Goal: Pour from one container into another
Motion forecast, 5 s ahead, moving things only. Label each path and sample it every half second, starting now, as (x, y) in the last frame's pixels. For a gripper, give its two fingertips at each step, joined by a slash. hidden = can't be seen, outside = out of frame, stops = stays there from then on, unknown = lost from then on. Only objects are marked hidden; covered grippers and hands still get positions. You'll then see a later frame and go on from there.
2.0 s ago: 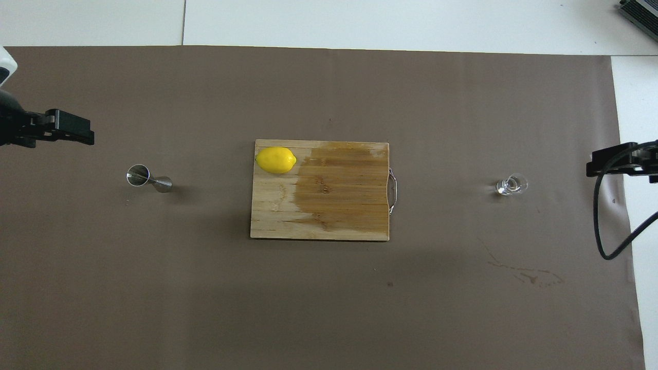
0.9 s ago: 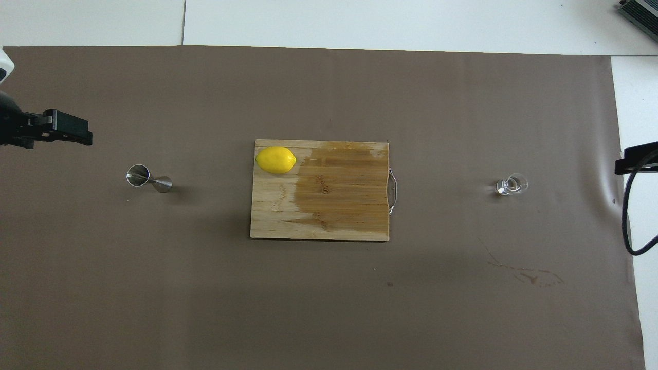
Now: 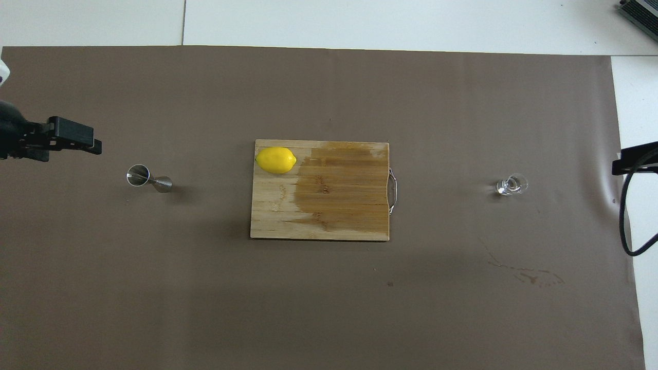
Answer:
robot's left gripper: (97, 147)/(49, 155) (83, 160)/(50, 184) (90, 147)/(71, 189) (98, 147)/(87, 194) (94, 149)/(91, 194) (111, 148)/(109, 192) (125, 157)/(122, 196) (128, 154)/(126, 192) (137, 156)/(138, 194) (141, 160)/(141, 197) (146, 160)/(146, 197)

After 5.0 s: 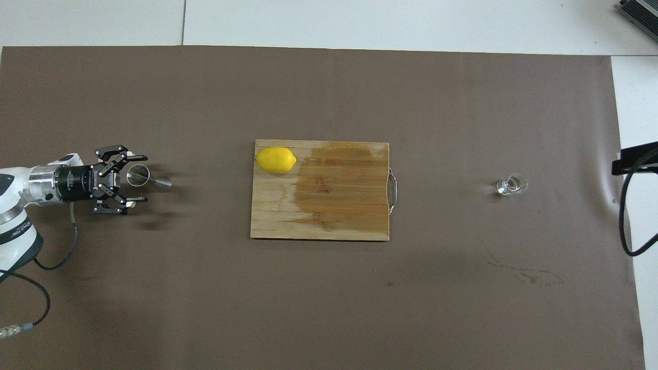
steel jigger: (150, 180) (150, 180) (150, 180) (150, 180) (150, 180) (150, 180) (150, 180) (150, 180) (153, 178) (162, 170) (192, 155)
robot's left gripper: (146, 160)/(146, 197) (142, 159)/(143, 196) (143, 159)/(143, 196) (140, 159)/(141, 196) (140, 158)/(140, 196) (141, 158)/(142, 196) (145, 162)/(145, 192) (147, 166)/(147, 186) (149, 166)/(149, 185) (156, 155)/(155, 175) (187, 137)/(186, 158)

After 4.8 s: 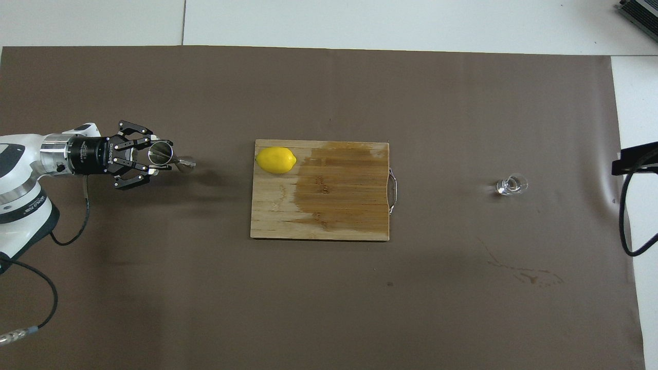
steel jigger: (172, 158) (224, 150) (278, 148) (319, 157) (332, 167) stops
robot's left gripper: (171, 144)/(170, 165) (224, 131)/(223, 152) (281, 131)/(282, 152) (325, 144)/(327, 166) (335, 154)/(337, 174) (335, 159)/(337, 178) (335, 158)/(337, 178) (332, 153)/(335, 182) (328, 148)/(332, 186) (311, 139)/(316, 177) (272, 133)/(273, 174)

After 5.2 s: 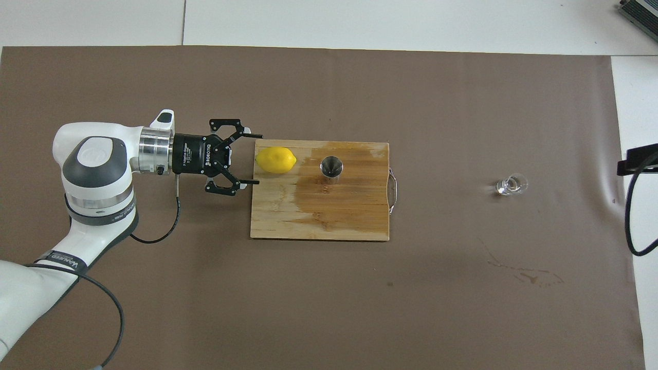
robot's left gripper: (259, 138)/(256, 178) (226, 142)/(209, 178) (182, 149)/(146, 165) (154, 141)/(112, 140) (130, 133)/(81, 128) (104, 152)/(53, 149) (121, 165)/(69, 165) (115, 156)/(62, 157) (112, 152)/(58, 153) stops
robot's right gripper: outside/(623, 168) (634, 183)/(587, 190) (604, 190)/(577, 215) (578, 177)/(562, 207) (545, 167)/(541, 202) (529, 167)/(528, 202) (528, 161)/(527, 196) (518, 163)/(518, 198) (510, 165)/(509, 199) (507, 168)/(507, 195) (505, 172)/(504, 191)

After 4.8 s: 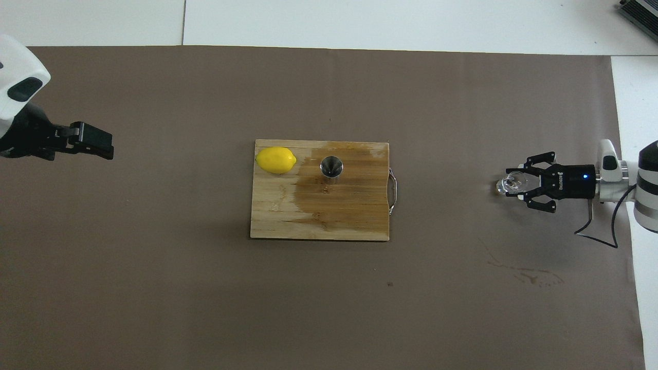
small clear glass: (512, 184) (510, 182) (510, 162) (480, 147) (438, 133) (392, 135) (374, 137) (354, 147) (355, 154) (356, 156) (353, 160)
robot's right gripper: (505, 171)/(505, 192) (503, 172)/(503, 190) (503, 152)/(501, 171) (484, 136)/(482, 156) (433, 125)/(429, 145) (387, 127)/(383, 147) (371, 129)/(366, 149) (351, 138)/(346, 159) (352, 144)/(348, 164) (354, 147)/(350, 168) (354, 152)/(349, 172)

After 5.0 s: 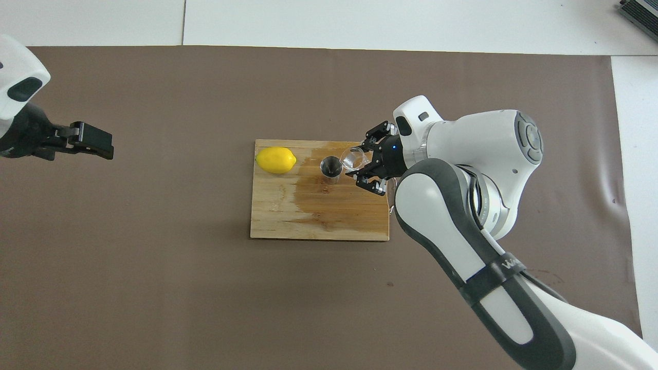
small clear glass: (354, 159) (351, 162) (351, 161) (352, 157) (346, 154) (346, 157) (347, 160) (344, 164) (337, 164) stops

